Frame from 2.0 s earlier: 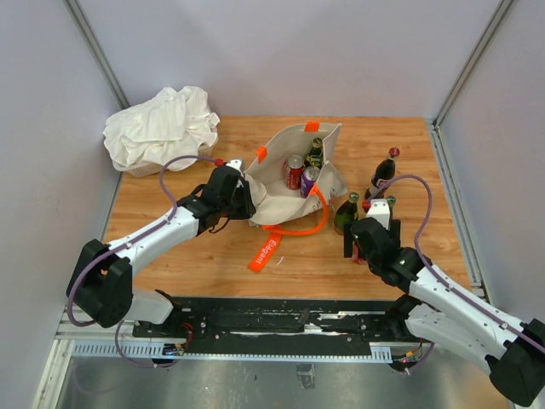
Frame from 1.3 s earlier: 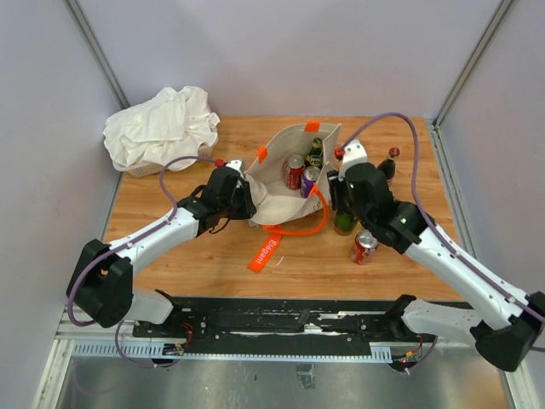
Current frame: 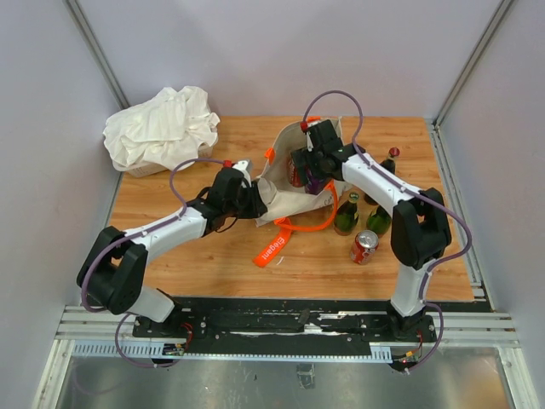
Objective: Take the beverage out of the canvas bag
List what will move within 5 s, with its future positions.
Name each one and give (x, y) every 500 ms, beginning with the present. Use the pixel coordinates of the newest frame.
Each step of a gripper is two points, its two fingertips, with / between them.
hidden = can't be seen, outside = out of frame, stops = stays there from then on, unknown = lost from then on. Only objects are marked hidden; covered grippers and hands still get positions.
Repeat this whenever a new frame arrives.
canvas bag with orange handles: (303, 175) (301, 172) (298, 169) stops
purple soda can: (314, 179) (311, 176) (307, 172) (303, 170) (308, 193) (314, 216) (329, 242) (333, 245) stops
red cola can: (296, 170) (292, 168) (287, 165) (283, 164) stops
robot's left gripper: (261, 209)/(267, 209) (261, 209)/(267, 209) (258, 205)/(264, 205) (253, 201)/(260, 200) stops
robot's right gripper: (304, 179)/(331, 170) (309, 183)/(326, 177) (302, 176)/(319, 170) (293, 174)/(308, 166) (290, 149)/(308, 137) (303, 216)/(320, 199) (323, 248)/(340, 236) (324, 251)/(345, 240) (315, 230)/(341, 216) (293, 168)/(309, 159) (296, 146)/(316, 138)

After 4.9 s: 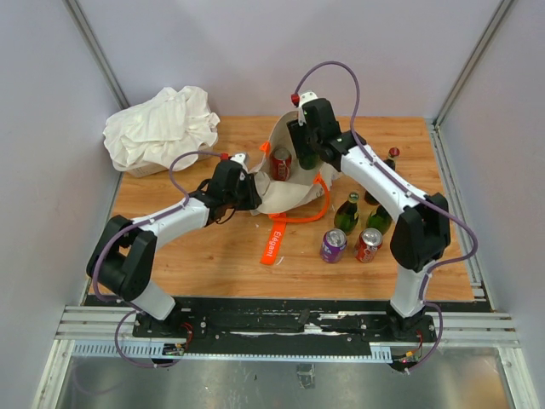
green glass bottle: (309, 148) (309, 148) (309, 148) (310, 148) (311, 146) (310, 144) (314, 133) (309, 177) (300, 228) stops
red cola can: (281, 164) (282, 163) (282, 162) (283, 161) (284, 161) (286, 160) (288, 159) stops
robot's right gripper: (297, 146)/(313, 140) (295, 143)/(318, 137) (299, 135)/(319, 131) (306, 132)/(320, 130) (309, 130)/(317, 128) (305, 132)/(312, 129) (308, 104)/(317, 100) (289, 176)/(296, 169) (290, 219)/(296, 213) (292, 216)/(298, 209) (292, 216)/(307, 204)

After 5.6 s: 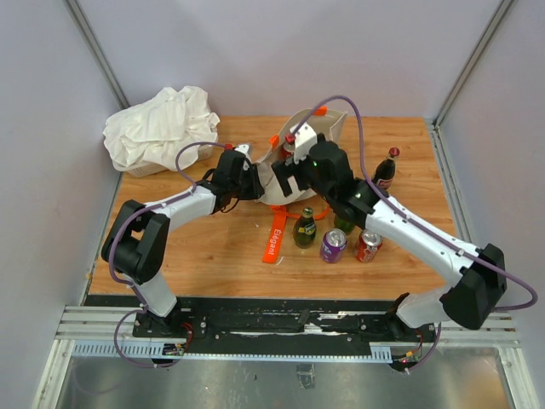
canvas bag with orange handles: (304, 159) (302, 159) (301, 159) (298, 158) (298, 159) (298, 159) (297, 159) (294, 155) (278, 149) (262, 146) (258, 148)
red cola can: (290, 156) (290, 156) (290, 157) (290, 157) (290, 157) (289, 158) (289, 158) (286, 141) (292, 123) (307, 134) (317, 163)
robot's left gripper: (257, 191)/(263, 191) (256, 191)/(263, 191) (255, 191)/(261, 191) (253, 190)/(260, 190) (253, 189)/(260, 189) (253, 189)/(260, 189) (254, 189)/(259, 188) (249, 182)/(253, 181) (231, 167)/(235, 165) (216, 172)/(220, 171) (216, 176)/(222, 173)
robot's right gripper: (279, 175)/(307, 157) (281, 152)/(307, 140) (281, 160)/(306, 151) (278, 153)/(300, 145) (281, 165)/(301, 158) (280, 165)/(302, 157) (282, 164)/(297, 156) (280, 142)/(296, 132) (287, 132)/(303, 119) (310, 134)/(328, 122) (313, 166)/(331, 156)

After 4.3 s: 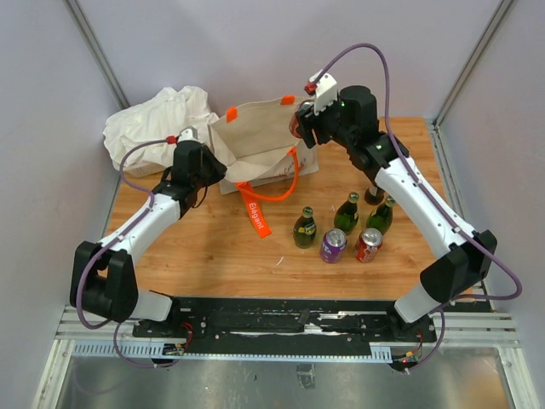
red cola can: (301, 120) (316, 153) (314, 175) (312, 190) stops
robot's left gripper: (221, 168)/(224, 166) (217, 176)/(220, 174) (212, 178)/(227, 170) (206, 177)/(231, 165) (205, 177)/(230, 165) (205, 176)/(230, 165) (197, 168)/(223, 158) (193, 172)/(221, 166) (188, 176)/(216, 172) (191, 184)/(219, 179) (190, 185)/(218, 179)
robot's right gripper: (298, 128)/(316, 115) (313, 153)/(331, 143) (309, 178)/(326, 169) (306, 192)/(322, 184) (306, 195)/(322, 188) (303, 188)/(329, 179) (315, 158)/(346, 149) (370, 149)/(408, 149) (450, 184)/(488, 204) (443, 203)/(477, 223) (440, 205)/(473, 226)

